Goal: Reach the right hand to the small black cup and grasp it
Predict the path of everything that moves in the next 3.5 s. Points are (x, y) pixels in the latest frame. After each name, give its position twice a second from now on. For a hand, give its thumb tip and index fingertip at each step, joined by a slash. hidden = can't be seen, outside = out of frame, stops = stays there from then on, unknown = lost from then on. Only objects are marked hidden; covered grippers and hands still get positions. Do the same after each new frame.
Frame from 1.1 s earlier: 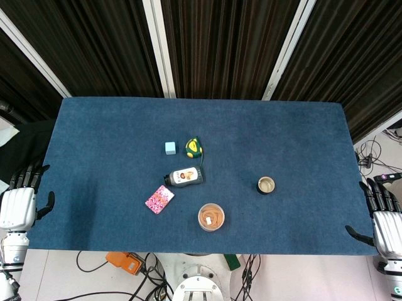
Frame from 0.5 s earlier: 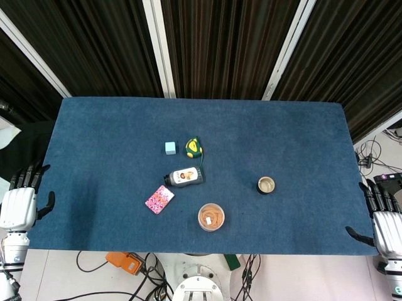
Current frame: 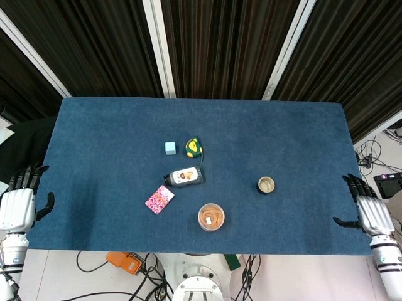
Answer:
small black cup: (266, 186) (266, 186) (266, 186) (266, 186) (265, 185) (265, 182) (264, 169) (258, 155)
left robot hand: (51, 193)/(48, 166) (50, 193)/(47, 166) (50, 193)/(47, 166) (51, 193)/(48, 166) (51, 193)/(48, 166) (51, 193)/(48, 166) (49, 193)/(45, 166) (45, 192)/(40, 166)
right robot hand: (334, 218)/(343, 176) (298, 200)/(299, 167) (281, 197)/(278, 170) (271, 196)/(267, 171) (266, 194)/(262, 174) (264, 191)/(262, 172) (261, 180)/(259, 159) (255, 166)/(253, 144)

